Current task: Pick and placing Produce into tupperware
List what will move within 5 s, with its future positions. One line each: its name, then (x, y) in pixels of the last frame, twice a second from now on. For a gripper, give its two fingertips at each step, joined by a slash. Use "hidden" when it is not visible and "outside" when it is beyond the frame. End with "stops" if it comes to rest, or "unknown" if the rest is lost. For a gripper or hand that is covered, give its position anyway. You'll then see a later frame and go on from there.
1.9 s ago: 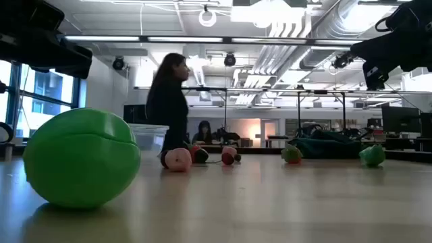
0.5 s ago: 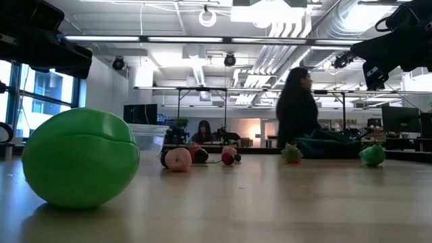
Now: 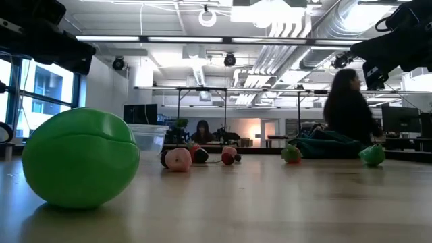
clear plastic tupperware: (136, 142) (136, 142) (136, 142) (136, 142) (136, 142) (136, 142) (136, 142) (144, 142) (159, 141) (167, 141) (175, 140)
blackberry: (201, 156) (201, 156) (201, 156) (201, 156) (201, 156) (201, 156) (201, 156) (201, 156) (204, 156) (215, 157) (227, 158)
strawberry with green leaves: (194, 153) (194, 153) (194, 153) (194, 153) (194, 153) (194, 153) (194, 153) (194, 153) (197, 153) (214, 154) (230, 154)
dark red cherry: (227, 159) (227, 159) (227, 159) (227, 159) (227, 159) (227, 159) (227, 159) (227, 159) (229, 159) (236, 159) (242, 160)
small dark berry: (238, 158) (238, 158) (238, 158) (238, 158) (238, 158) (238, 158) (238, 158) (238, 158) (239, 159) (247, 163) (255, 166)
robot's left gripper: (92, 47)/(92, 47) (94, 47)/(94, 47) (111, 12)/(111, 12) (115, 8)/(115, 8) (150, 75)/(150, 75) (161, 120)/(161, 120) (151, 132)/(151, 132) (164, 140)/(164, 140) (166, 138)/(166, 137) (210, 118)/(210, 118) (213, 127)/(213, 127)
robot's right gripper: (352, 49)/(352, 49) (351, 42)/(351, 42) (343, 36)/(343, 36) (340, 35)/(340, 35) (341, 35)/(341, 35) (338, 57)/(338, 57) (339, 61)/(339, 61) (339, 60)/(339, 60) (340, 59)/(340, 59) (341, 58)/(341, 58) (342, 56)/(342, 56)

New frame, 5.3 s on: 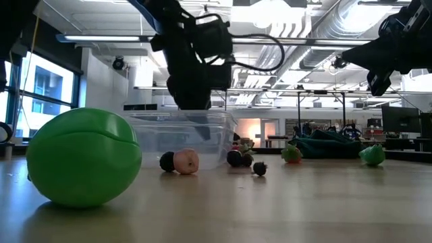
robot's left gripper: (209, 135)/(209, 135) (201, 138)/(201, 138) (170, 143)/(170, 143) (154, 143)/(154, 143) (153, 140)/(153, 140) (169, 126)/(169, 126) (191, 33)/(191, 33) (142, 1)/(142, 1) (115, 3)/(115, 3) (114, 15)/(114, 15) (115, 17)/(115, 17)
robot's right gripper: (342, 56)/(342, 56) (342, 56)/(342, 56) (344, 55)/(344, 55) (344, 54)/(344, 54) (344, 54)/(344, 54) (345, 54)/(345, 54) (345, 53)/(345, 53) (345, 51)/(345, 51) (346, 44)/(346, 44) (346, 46)/(346, 46) (345, 37)/(343, 41)

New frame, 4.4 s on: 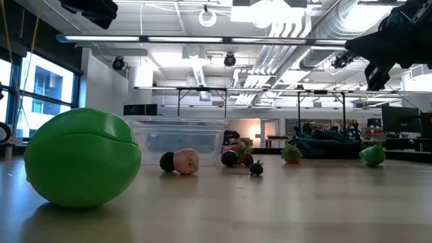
robot's right gripper: (346, 45)/(346, 45) (344, 43)/(343, 46) (343, 32)/(345, 42) (336, 25)/(343, 34) (366, 69)/(378, 71) (371, 111)/(386, 112) (369, 127)/(384, 129) (358, 127)/(373, 130) (356, 126)/(371, 129) (363, 146)/(379, 148) (358, 152)/(388, 156)

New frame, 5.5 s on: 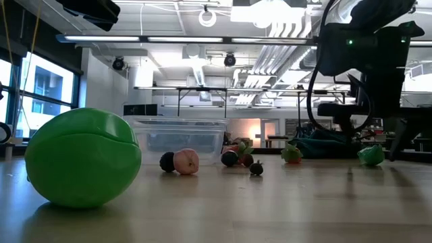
clear plastic tupperware: (175, 141) (175, 141) (175, 141) (175, 141) (175, 141) (175, 141) (175, 141) (175, 141) (175, 141) (178, 141) (192, 140)
green toy pea pod: (372, 156) (372, 156) (371, 156) (370, 156) (370, 155) (367, 154) (344, 133) (270, 70) (211, 75) (200, 130) (213, 144)
blackberry: (229, 159) (229, 159) (229, 159) (229, 159) (229, 159) (229, 159) (229, 159) (229, 159) (229, 159) (231, 159) (238, 159)
strawberry with green leaves: (238, 154) (238, 154) (238, 154) (238, 154) (238, 154) (238, 154) (238, 154) (238, 154) (238, 154) (239, 154) (247, 154)
robot's right gripper: (350, 157)/(389, 163) (348, 161)/(387, 167) (354, 163)/(379, 167) (354, 164)/(371, 166) (353, 165)/(367, 165) (356, 167)/(369, 166) (334, 151)/(344, 151) (248, 51)/(255, 56) (186, 75)/(192, 79) (182, 136)/(187, 139) (200, 151)/(204, 152)

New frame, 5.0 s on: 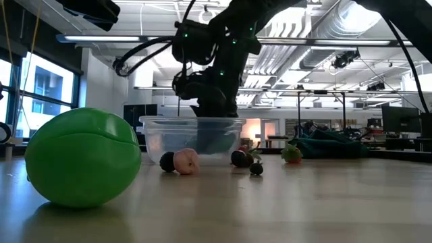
green toy pea pod: (213, 144) (204, 147) stops
robot's right gripper: (200, 151)/(204, 152) (191, 146)/(198, 146) (182, 131)/(189, 133) (206, 89)/(212, 90) (278, 5)/(287, 13) outside outside outside outside outside outside

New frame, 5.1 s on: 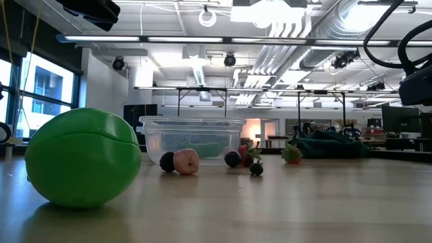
red strawberry: hidden hidden hidden (411, 166) (373, 162) (374, 163) (375, 163) (375, 163) (375, 163) (310, 106) (244, 50)
robot's right gripper: outside outside outside (375, 176)/(394, 176) (351, 173)/(367, 173) (354, 173)/(374, 172) (369, 176)/(393, 175) (365, 174)/(388, 174) (365, 173)/(382, 173) (319, 118)/(333, 119) (219, 57)/(229, 62)

